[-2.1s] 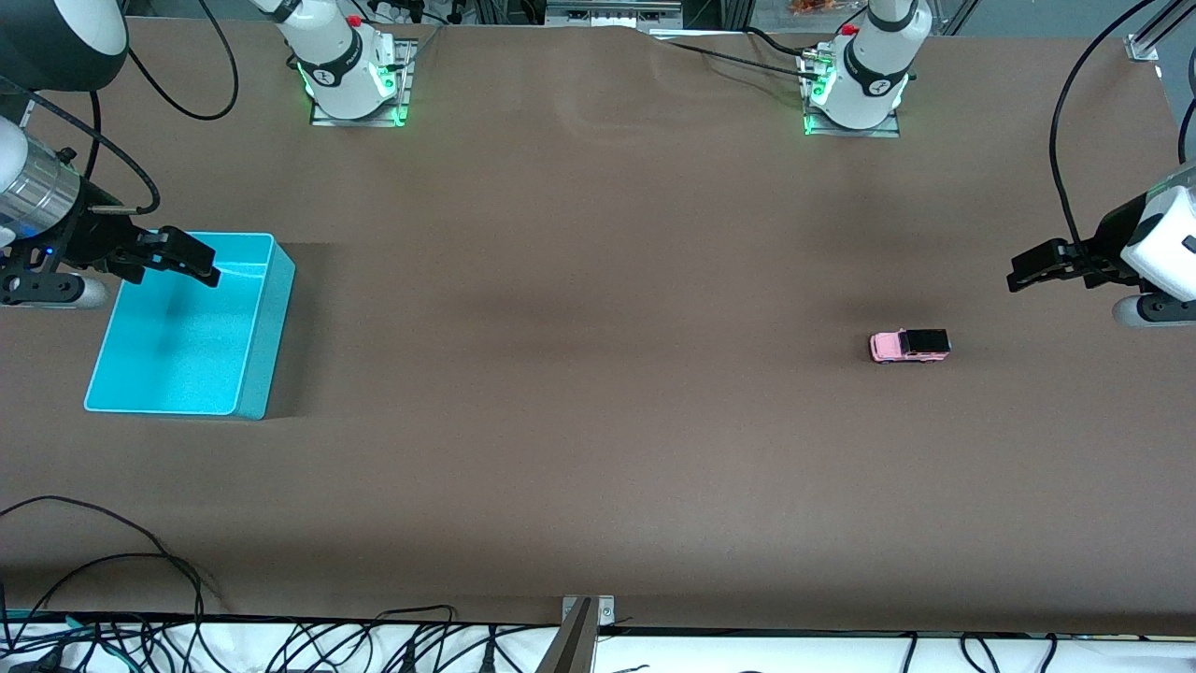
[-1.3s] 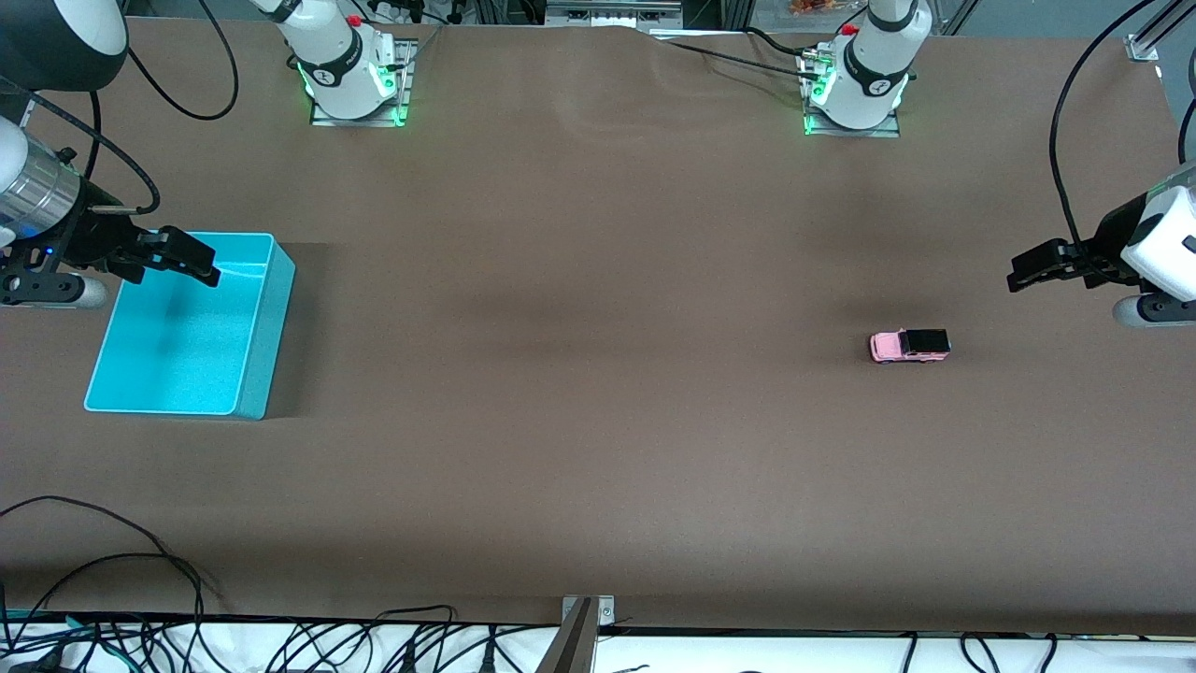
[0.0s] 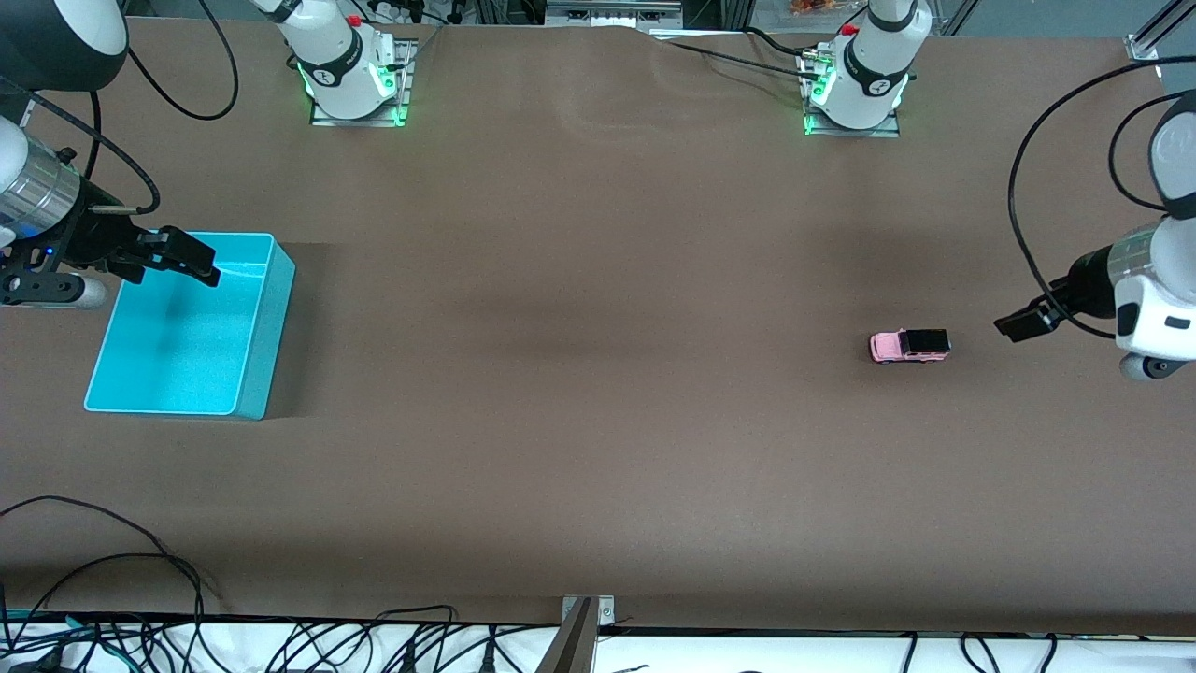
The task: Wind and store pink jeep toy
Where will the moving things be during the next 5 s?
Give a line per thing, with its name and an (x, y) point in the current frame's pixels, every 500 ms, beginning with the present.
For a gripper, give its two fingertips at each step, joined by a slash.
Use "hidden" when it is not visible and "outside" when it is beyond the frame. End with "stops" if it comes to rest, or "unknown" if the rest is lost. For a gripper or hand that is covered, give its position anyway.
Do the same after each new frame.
pink toy jeep: (910, 346) (910, 346) (910, 346) (910, 346) (910, 346) (904, 350) (897, 355) (854, 350) (811, 344) (818, 345) (857, 349)
robot's left gripper: (1000, 326)/(1050, 290) (982, 371)/(1004, 317) (956, 381)/(957, 329) (938, 374)/(932, 325) (921, 366)/(915, 321) (910, 356)/(908, 332) (898, 364)/(895, 340) (837, 357)/(836, 333) (811, 353)/(809, 329) (813, 354)/(811, 330) (862, 361)/(861, 337)

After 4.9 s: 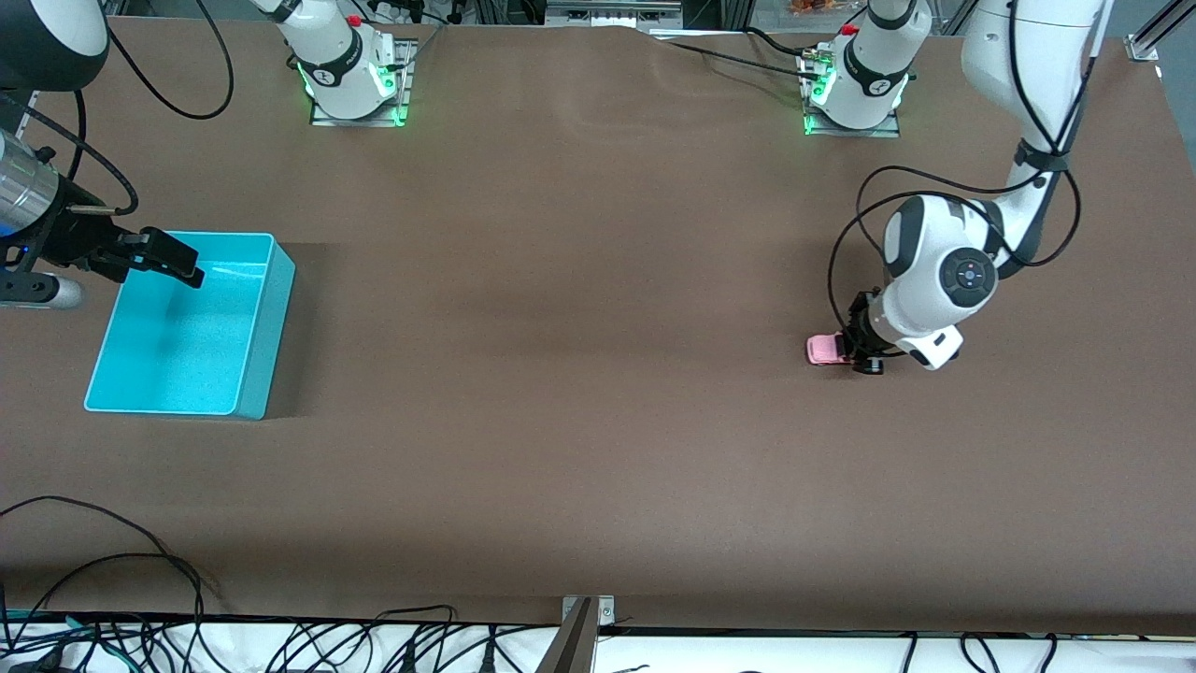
pink toy jeep: (845, 348) (908, 353) (919, 353) (886, 352) (822, 350) (721, 345) (600, 340) (483, 334) (372, 327) (318, 323) (318, 323)
robot's left gripper: (847, 359)/(845, 335) (911, 364)/(910, 340) (922, 366)/(921, 340) (966, 378)/(967, 328) (1026, 373)/(1041, 321) (1058, 348)/(1117, 323) (1040, 335)/(1111, 330) (1032, 327)/(1105, 327) stops

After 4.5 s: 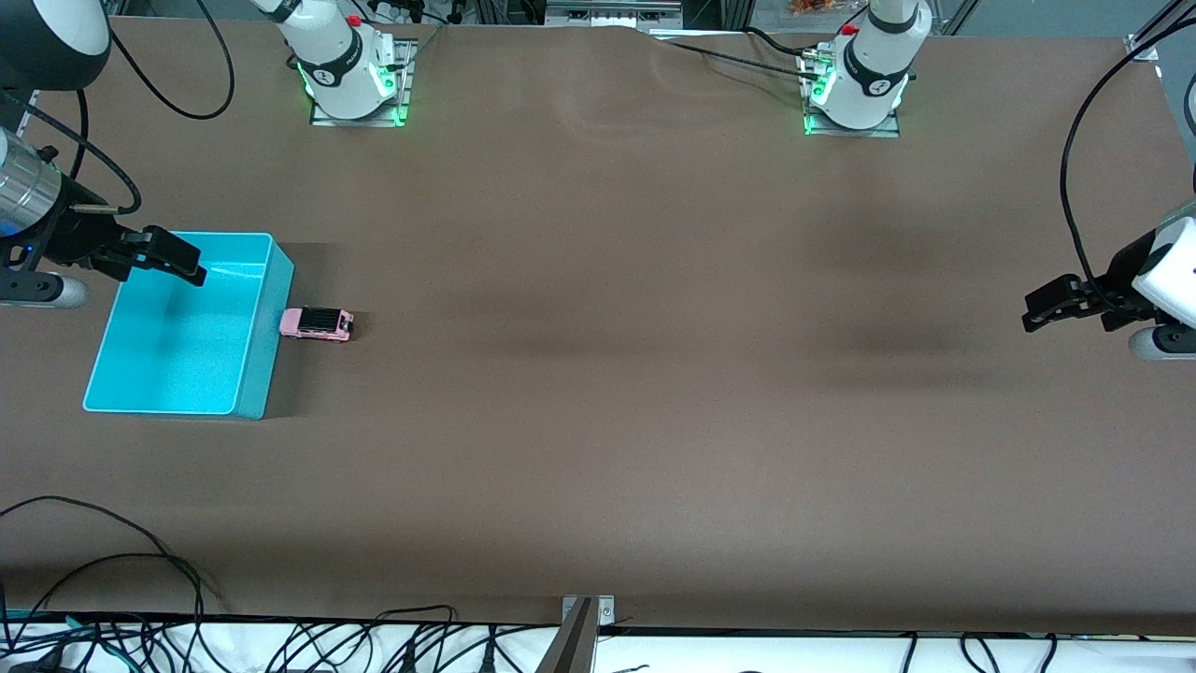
robot's right gripper: (131, 275)/(199, 278) (131, 274)/(199, 278) (131, 274)/(199, 278) (131, 274)/(199, 278) (131, 274)/(199, 278) (131, 274)/(199, 278) (131, 274)/(199, 278) (134, 275)/(202, 278) (147, 277)/(214, 280) (156, 283)/(221, 287) (167, 280)/(231, 284)

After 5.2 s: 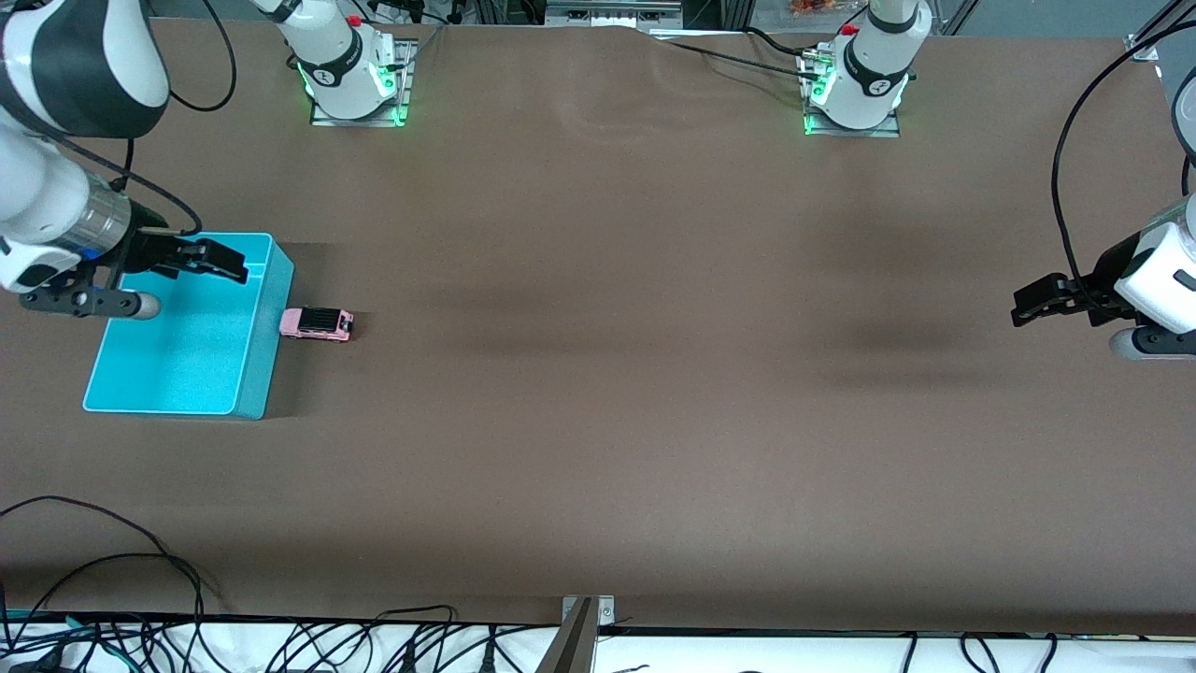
robot's right gripper: (181, 271)/(243, 275) (201, 260)/(260, 264) (230, 254)/(285, 257) (252, 265)/(304, 268) (282, 283)/(331, 285) (290, 280)/(331, 298) (305, 271)/(330, 305) (312, 278)/(320, 319) (312, 289)/(319, 331) (313, 295)/(320, 337) (311, 299)/(318, 341)

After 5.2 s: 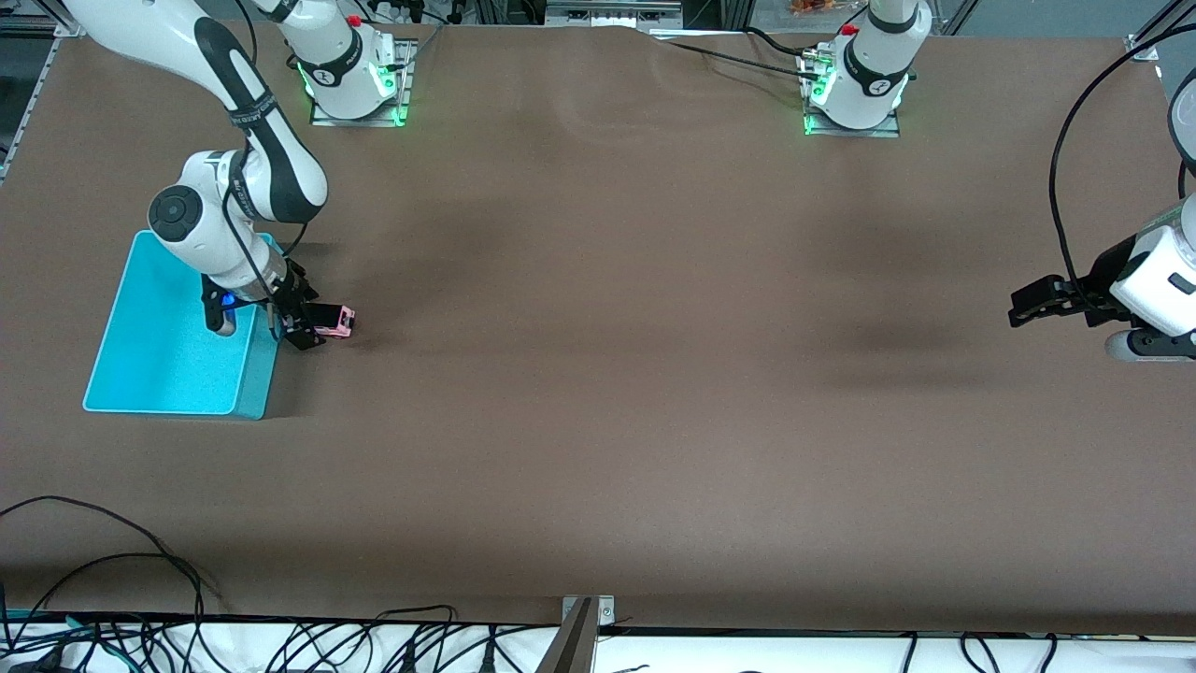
pink toy jeep: (320, 323) (320, 323) (316, 325) (314, 327) (292, 312) (253, 307) (207, 291) (192, 286) (196, 290) stops
robot's right gripper: (313, 299)/(320, 340) (315, 298)/(323, 339) (318, 310)/(323, 333) (320, 315)/(326, 338) (293, 294)/(302, 319) (237, 291)/(254, 311) (180, 272)/(204, 286) (175, 272)/(199, 281) (192, 281)/(215, 290) (175, 275)/(213, 290) (123, 252)/(171, 269)

